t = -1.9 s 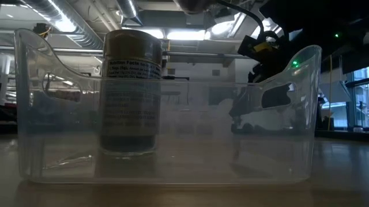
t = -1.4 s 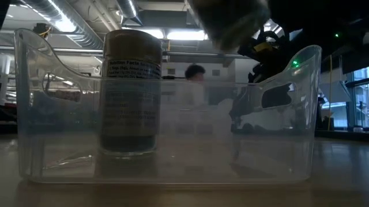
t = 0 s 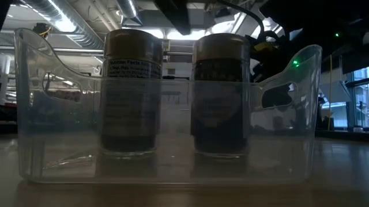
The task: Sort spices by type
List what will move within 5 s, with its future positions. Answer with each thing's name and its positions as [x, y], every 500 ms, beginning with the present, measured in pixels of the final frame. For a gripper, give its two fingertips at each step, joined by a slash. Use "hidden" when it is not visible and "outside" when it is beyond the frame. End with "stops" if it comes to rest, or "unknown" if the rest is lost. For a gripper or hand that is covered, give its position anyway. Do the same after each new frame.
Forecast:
robot's left gripper: [188, 39]/[183, 15] [100, 11]/outside [83, 41]/[22, 1] [101, 8]/outside [113, 15]/outside [119, 18]/outside [125, 21]/outside [128, 22]/outside stops
robot's right gripper: [229, 111]/[232, 103] [236, 86]/[237, 81] outside outside outside outside outside outside outside stops

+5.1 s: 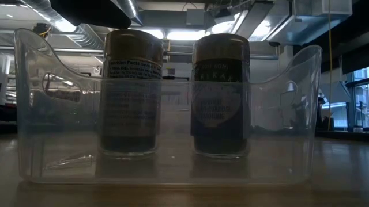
furikake seasoning jar with gold lid: hidden hidden hidden hidden hidden hidden [176, 3] [193, 38] [194, 58] [183, 80] [180, 84]
robot's left gripper: [127, 23]/outside [127, 23]/outside [127, 23]/outside [127, 22]/outside [118, 22]/outside [66, 1]/outside [61, 29]/outside [65, 31]/outside stops
robot's right gripper: outside outside outside outside outside outside outside outside/[207, 19] [205, 6]/[200, 36] outside/[194, 33] outside

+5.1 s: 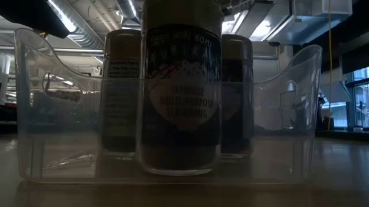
robot's left gripper: [66, 32]/outside [67, 28]/outside [68, 27]/outside [70, 27]/outside [71, 27]/outside [71, 27]/outside [84, 33]/outside [101, 50]/[80, 47] [91, 65]/[76, 57] [102, 67]/[90, 57] [114, 63]/[105, 56]
robot's right gripper: outside outside outside outside outside outside [363, 48]/[349, 57] [233, 56]/[234, 58] [197, 75]/[199, 77] [201, 114]/[203, 113] [207, 111]/[208, 108]

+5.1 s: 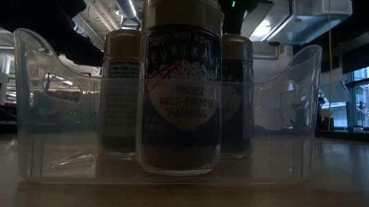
robot's right gripper: [210, 104]/[210, 101] [258, 74]/[256, 75] [331, 81]/[334, 78] [366, 95]/outside outside outside outside outside [347, 81]/[347, 81] [346, 80]/[353, 78] [344, 107]/[357, 103]

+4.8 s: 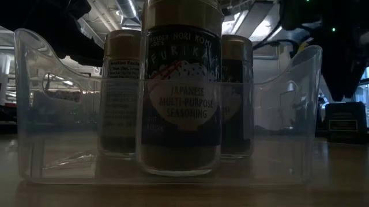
black spice tin: [346, 122] [346, 122] [317, 115] [253, 95] hidden hidden hidden hidden hidden hidden hidden
robot's left gripper: [118, 65]/[111, 59] [118, 65]/[111, 59] [118, 65]/[111, 59] [119, 63]/[110, 62] [127, 60]/[121, 67] [131, 76]/[124, 79] [131, 82]/[125, 85] [131, 81]/[126, 82] [131, 82]/[125, 83] [131, 82]/[125, 83] [129, 78]/[120, 75]
robot's right gripper: [341, 95]/[353, 91] [347, 116]/[355, 112] [327, 106]/[330, 105] [252, 53]/[256, 55] [219, 60]/[223, 59] [206, 77]/[209, 75] [207, 98]/[209, 97] [207, 108]/[208, 106] [206, 107]/[208, 105] [210, 83]/[212, 81] [231, 59]/[229, 61]

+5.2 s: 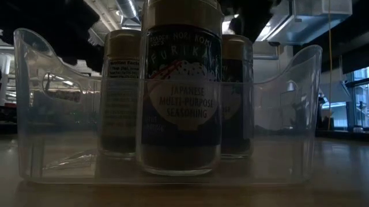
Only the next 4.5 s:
black spice tin: hidden hidden hidden hidden hidden hidden hidden hidden [287, 38] [253, 53]
robot's left gripper: [126, 72]/[111, 64] [125, 46]/[101, 28] [139, 42]/[113, 16] [144, 45]/[116, 17] [142, 43]/[113, 14] [142, 43]/[112, 14] [142, 43]/[112, 14] [142, 44]/[112, 14] [137, 60]/[107, 36] [144, 61]/[126, 49]
robot's right gripper: [242, 51]/[237, 54] [326, 6]/[312, 21] outside outside outside outside outside outside [306, 21]/[299, 18] [253, 48]/[250, 44]

